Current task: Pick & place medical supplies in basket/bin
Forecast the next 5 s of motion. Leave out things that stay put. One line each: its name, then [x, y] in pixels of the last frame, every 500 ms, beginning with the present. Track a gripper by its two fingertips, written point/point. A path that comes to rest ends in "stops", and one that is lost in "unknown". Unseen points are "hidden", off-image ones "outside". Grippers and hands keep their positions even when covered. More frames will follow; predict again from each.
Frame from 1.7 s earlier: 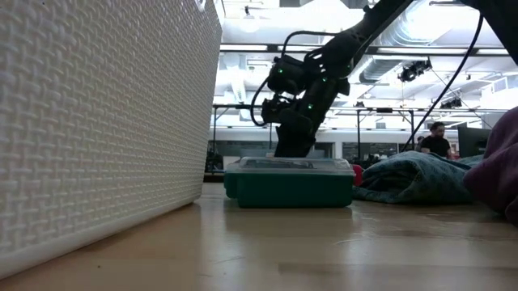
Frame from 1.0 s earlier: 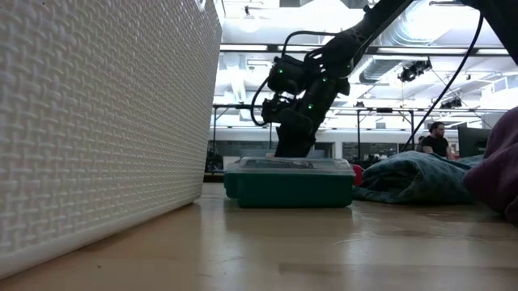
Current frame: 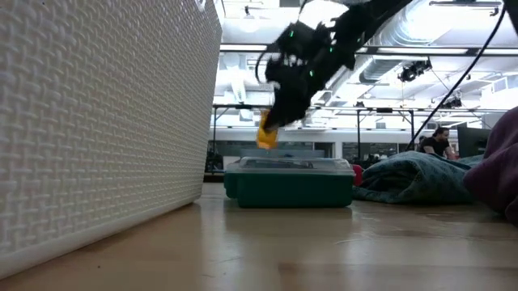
orange pill bottle: [267, 130] [255, 109] [244, 87] [225, 83] [217, 81] [217, 81] [216, 81] [217, 83] [218, 83] hidden hidden
robot's left gripper: [186, 92]/[187, 80] [186, 92]/[188, 80] [186, 92]/[187, 80] [186, 92]/[187, 80] [186, 91]/[188, 79] [186, 91]/[188, 79] [186, 92]/[188, 78] [189, 86]/[189, 75] [193, 81]/[191, 71] [196, 74]/[192, 63] [198, 69]/[194, 58]
robot's right gripper: [264, 129]/[266, 134] [253, 101]/[256, 107] [238, 86]/[243, 90] [221, 80]/[229, 85] [207, 76]/[214, 81] [206, 75]/[213, 82] [206, 75]/[212, 81] [206, 74]/[212, 81] [208, 78]/[214, 85] [200, 65]/[206, 74] [191, 46]/[196, 56]

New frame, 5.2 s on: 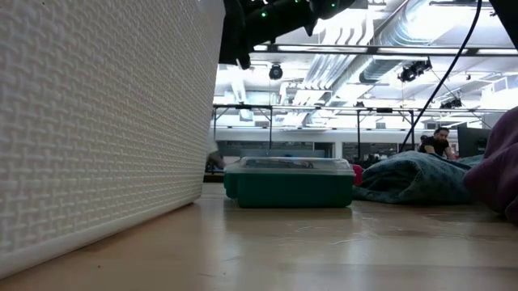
robot's left gripper: [199, 67]/[195, 55] [199, 67]/[195, 55] [198, 66]/[195, 57] [198, 66]/[195, 57] [198, 66]/[195, 57] [198, 66]/[195, 57] [198, 66]/[195, 57] [198, 66]/[195, 57] [197, 70]/[196, 61] [164, 118]/[169, 111] [137, 146]/[143, 145]
robot's right gripper: [191, 46]/[196, 56] [191, 46]/[196, 56] [191, 46]/[196, 57] [190, 44]/[196, 57] [191, 47]/[198, 61] [215, 65]/[220, 78] [230, 86]/[236, 95] [229, 86]/[236, 95] [226, 82]/[232, 91] [222, 77]/[228, 87] [222, 77]/[228, 87]

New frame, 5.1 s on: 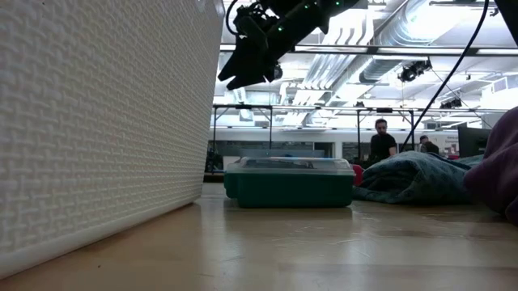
robot's left gripper: [136, 152]/[141, 151] [131, 164]/[139, 163] [136, 161]/[145, 160] [138, 155]/[147, 154] [163, 118]/[169, 116] [183, 81]/[183, 79] stops
robot's right gripper: [222, 77]/[228, 87] [222, 77]/[228, 86] [222, 77]/[228, 86] [222, 77]/[228, 87] [222, 77]/[228, 86] [222, 77]/[228, 87] [222, 77]/[228, 86] [222, 77]/[228, 87] [222, 78]/[228, 86] [262, 111]/[259, 114] [272, 121]/[265, 125]

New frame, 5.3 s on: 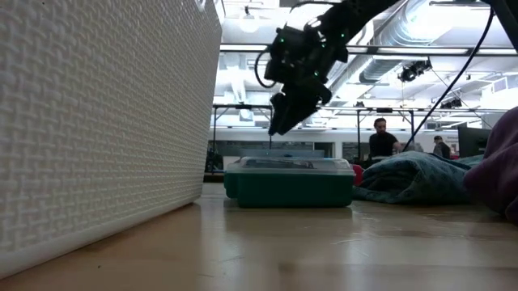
robot's right gripper: [279, 131]/[270, 132] [267, 123]/[260, 126] [266, 133]/[259, 131] [266, 152]/[258, 149] [263, 146]/[256, 147] [281, 120]/[276, 122] [315, 125]/[315, 134] [336, 121]/[338, 131] stops

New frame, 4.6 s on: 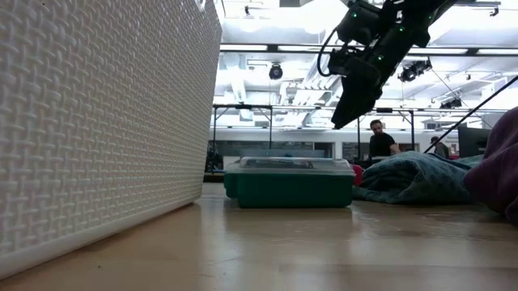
robot's left gripper: [184, 78]/[186, 75] [184, 77]/[186, 73] [180, 83]/[186, 78] [210, 88]/[217, 83] [239, 94]/[246, 91] [245, 132]/[252, 130] [238, 136]/[246, 134] [243, 152]/[250, 152] [243, 163]/[250, 165] stops
robot's right gripper: [333, 122]/[336, 128] [333, 122]/[336, 128] [333, 122]/[336, 128] [332, 121]/[335, 127] [331, 120]/[333, 126] [330, 120]/[333, 126] [330, 120]/[333, 126] [326, 117]/[329, 124] stops

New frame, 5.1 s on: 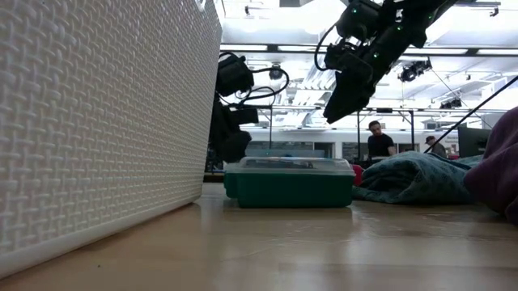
robot's left gripper: [243, 164]/[249, 168] [247, 170]/[253, 174] [245, 172]/[251, 175] [246, 173]/[251, 175] [252, 133]/[257, 133] [229, 119]/[236, 119] [195, 112]/[204, 112] [165, 126]/[176, 128] [142, 138]/[154, 140] [128, 148]/[140, 152] [126, 149]/[141, 153]
robot's right gripper: [324, 116]/[328, 122] [323, 115]/[326, 121] [321, 114]/[325, 120] [321, 113]/[325, 120] [320, 113]/[324, 119] [319, 112]/[322, 118] [317, 110]/[320, 117] stops

